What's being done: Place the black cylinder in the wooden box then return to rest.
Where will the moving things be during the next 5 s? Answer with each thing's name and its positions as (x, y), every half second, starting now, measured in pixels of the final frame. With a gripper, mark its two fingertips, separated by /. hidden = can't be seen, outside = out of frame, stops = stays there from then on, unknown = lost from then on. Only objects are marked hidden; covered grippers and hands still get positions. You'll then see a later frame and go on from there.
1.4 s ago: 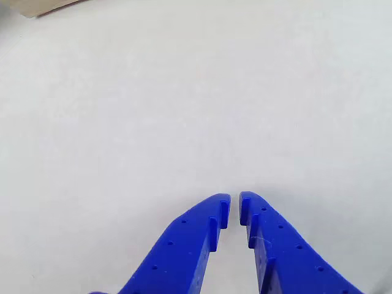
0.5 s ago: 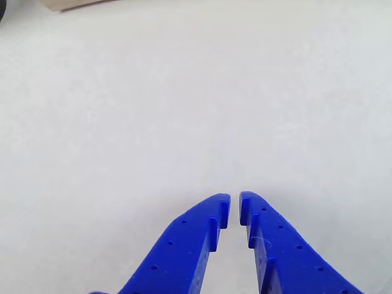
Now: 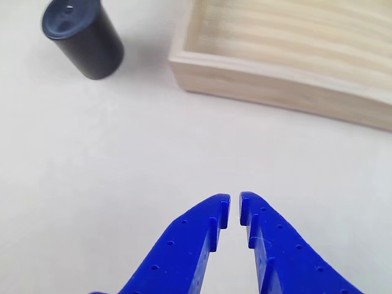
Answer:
black cylinder: (84, 37) (118, 79) (152, 121) (169, 146) (176, 160) (182, 174) (184, 185) (185, 195) (186, 206) stops
blue gripper: (226, 196)/(244, 194) (183, 193)/(244, 194) (139, 191)/(244, 194) (117, 190)/(244, 194) (110, 191)/(244, 194) (103, 191)/(244, 194) (108, 191)/(245, 194) (116, 190)/(245, 194) (125, 190)/(245, 194) stops

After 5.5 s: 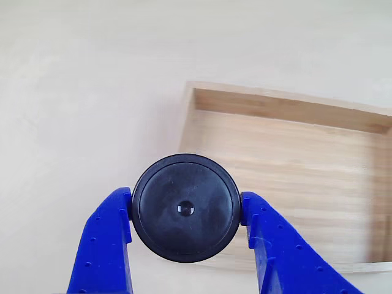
black cylinder: (186, 208) (186, 208) (186, 208) (186, 208) (186, 208) (169, 206) (162, 212) (193, 201) (228, 168) hidden hidden
blue gripper: (126, 190)/(245, 194) (126, 190)/(245, 194) (126, 190)/(245, 194) (126, 190)/(245, 194) (126, 190)/(245, 194) (106, 191)/(245, 194) (94, 192)/(244, 194) (115, 191)/(244, 194) (160, 190)/(244, 194) (191, 193)/(244, 194) (222, 196)/(244, 194)

